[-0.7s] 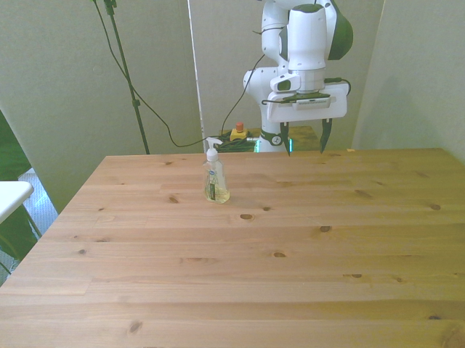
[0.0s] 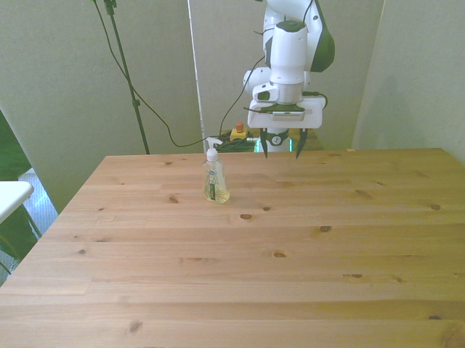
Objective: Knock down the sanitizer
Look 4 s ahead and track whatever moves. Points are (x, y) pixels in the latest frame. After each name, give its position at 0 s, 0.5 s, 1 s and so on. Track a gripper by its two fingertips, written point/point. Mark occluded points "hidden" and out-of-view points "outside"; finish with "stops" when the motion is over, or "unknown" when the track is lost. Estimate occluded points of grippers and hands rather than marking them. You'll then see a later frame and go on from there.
clear sanitizer pump bottle: (215, 178) (215, 178) (215, 178) (214, 179) (212, 180) (186, 213) (181, 220) stops
robot gripper: (267, 158)/(296, 159) (249, 160)/(273, 162) (232, 163)/(250, 165) (225, 170)/(235, 171) (220, 179)/(223, 179) (200, 194)/(202, 195) (190, 201)/(193, 201) (202, 189)/(208, 190) (211, 179)/(220, 181)

